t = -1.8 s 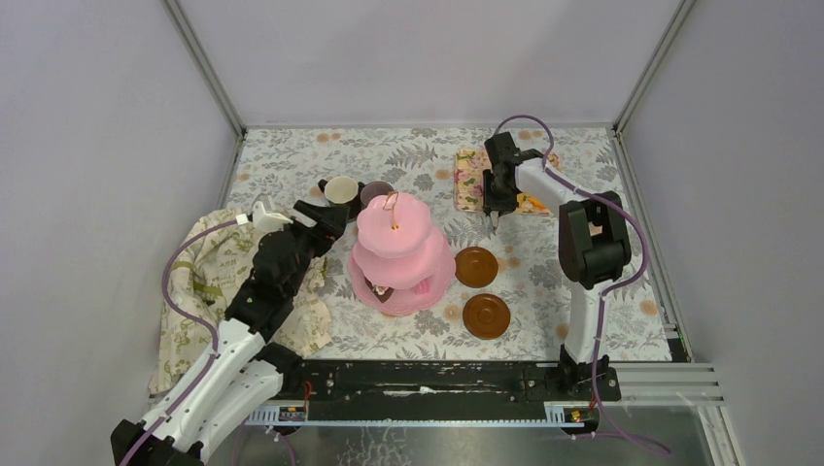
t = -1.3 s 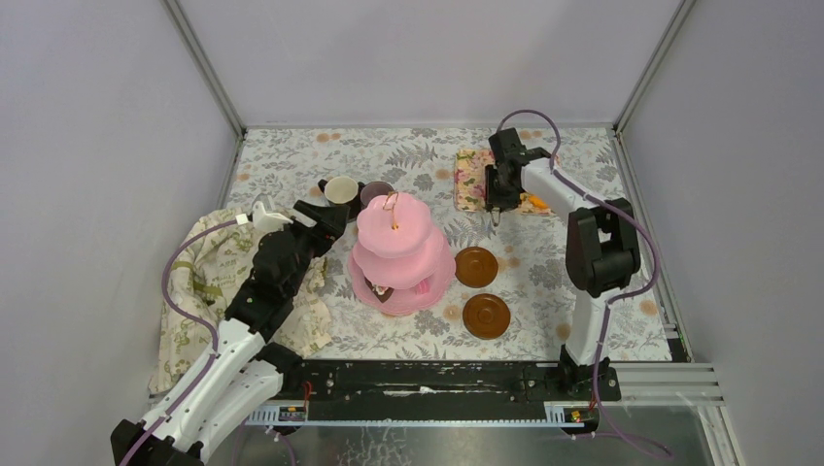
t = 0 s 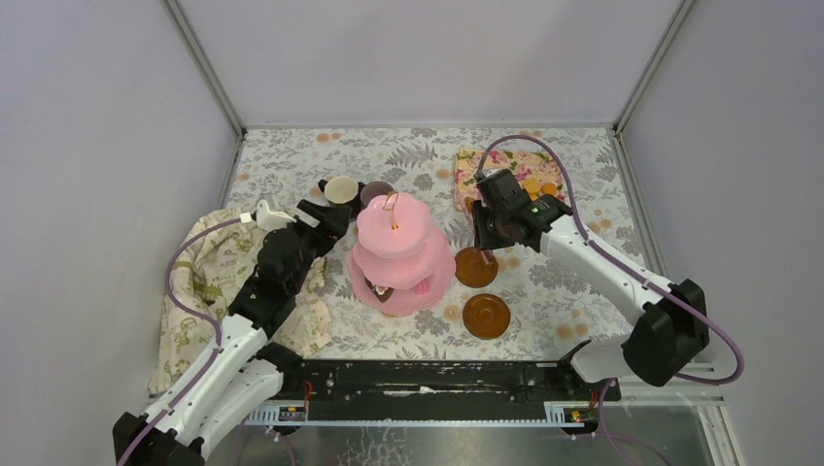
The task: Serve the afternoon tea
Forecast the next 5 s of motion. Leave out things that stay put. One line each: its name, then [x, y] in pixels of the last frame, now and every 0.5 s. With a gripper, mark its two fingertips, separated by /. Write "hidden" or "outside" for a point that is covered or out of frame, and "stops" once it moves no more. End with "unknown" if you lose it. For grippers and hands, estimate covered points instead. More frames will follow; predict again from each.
orange-brown pastry: [471, 205] [453, 221] hidden hidden hidden hidden hidden hidden hidden hidden hidden
robot's right gripper: [478, 244]/[488, 242] [463, 261]/[473, 259] [447, 268]/[458, 264] [434, 266]/[444, 262] [428, 263]/[438, 259] [427, 262]/[437, 259] [426, 262]/[436, 258] [427, 264]/[438, 260] [427, 264]/[439, 260] [433, 259]/[443, 256] [446, 263]/[455, 260]

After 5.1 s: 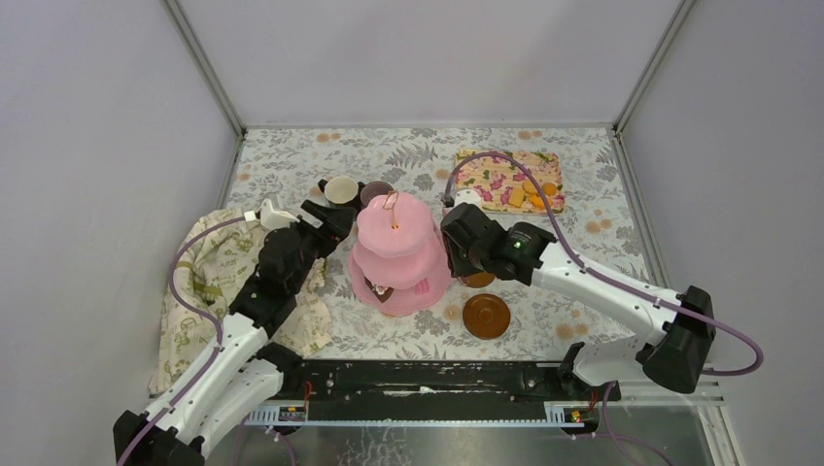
robot's right gripper: [451, 263]/[461, 260] [483, 249]/[494, 248] [499, 241]/[510, 241] [504, 234]/[514, 234] [510, 234]/[520, 235] [507, 233]/[517, 234] [512, 233]/[521, 234] [514, 233]/[523, 235] [512, 232]/[520, 233] [508, 229]/[516, 231] [511, 221]/[519, 222]

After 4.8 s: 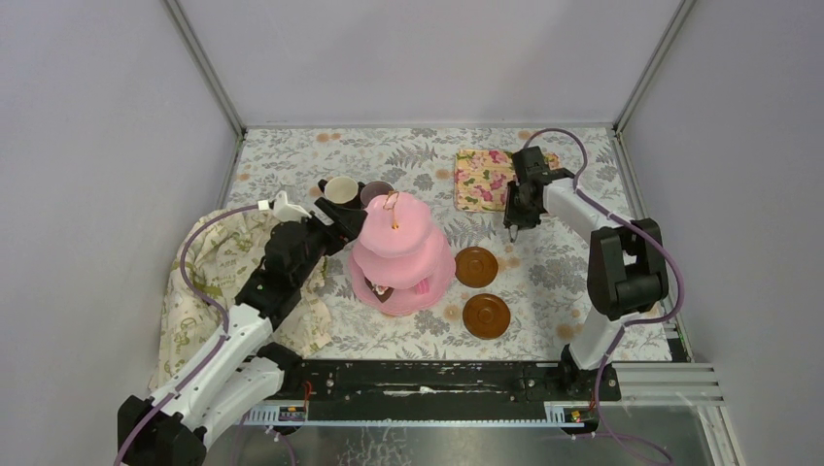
robot's right gripper: [509, 226]/[517, 227] [512, 220]/[521, 222] [511, 222]/[520, 224] [508, 224]/[517, 226] [509, 222]/[516, 223] [509, 226]/[518, 228] [508, 225]/[517, 227] [510, 227]/[516, 228] [515, 227]/[521, 228] [494, 208]/[500, 208] [488, 199]/[494, 198]

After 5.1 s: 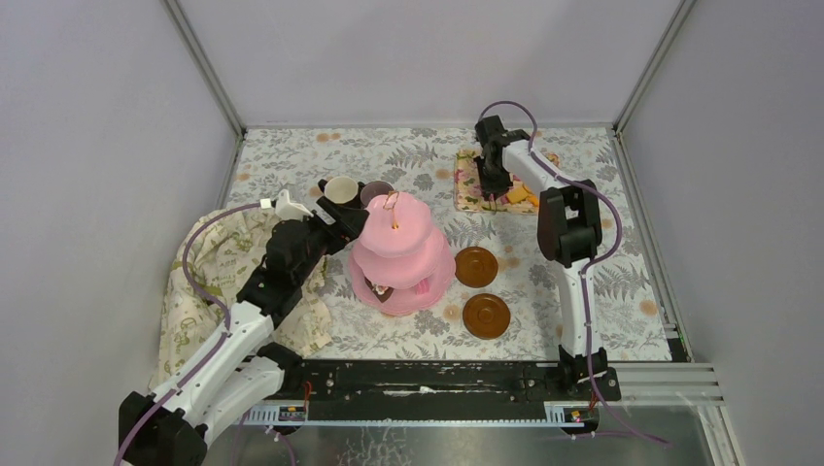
robot's right gripper: [488, 199]/[494, 198] [486, 202]/[492, 202] [485, 207]/[492, 206] [477, 204]/[490, 203] [478, 204]/[500, 202] [490, 139]/[523, 143] [475, 184]/[505, 185] [475, 198]/[502, 198] [478, 200]/[499, 198] stops

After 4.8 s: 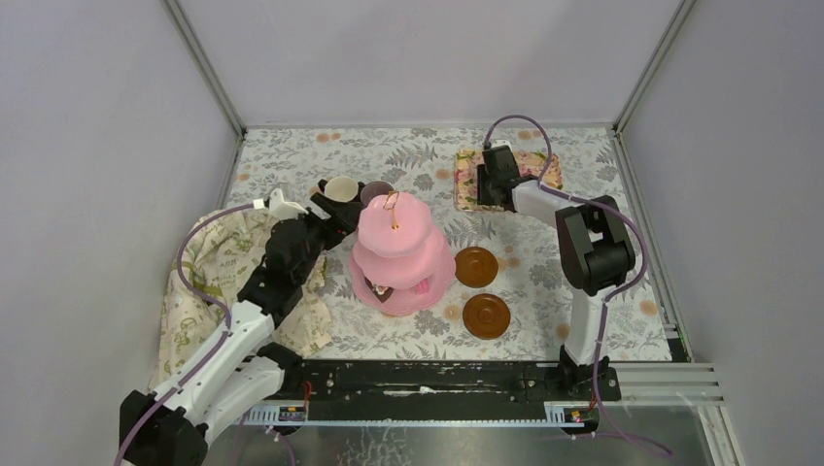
robot's right gripper: [483, 197]/[494, 197] [490, 193]/[501, 193] [507, 213]/[519, 213] [510, 216]/[523, 217] [504, 217]/[516, 219] [503, 214]/[515, 216] [507, 215]/[516, 216] [510, 221]/[520, 222] [513, 217]/[522, 218] [507, 220]/[517, 220] [487, 250]/[497, 247]

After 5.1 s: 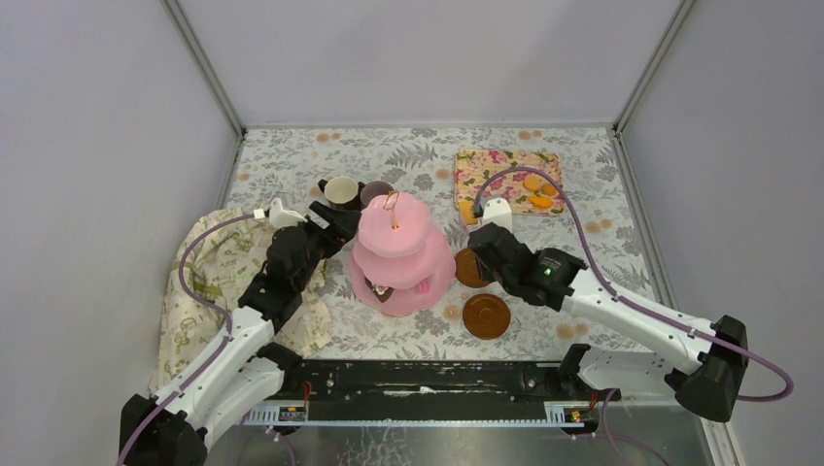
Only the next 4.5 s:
rectangular orange biscuit: [467, 211] [439, 233] hidden hidden hidden hidden hidden hidden [384, 256] [384, 256]
robot's right gripper: [481, 258]/[492, 255] [444, 288]/[454, 283] [421, 305]/[431, 299] [407, 305]/[417, 299] [401, 294]/[411, 289] stops

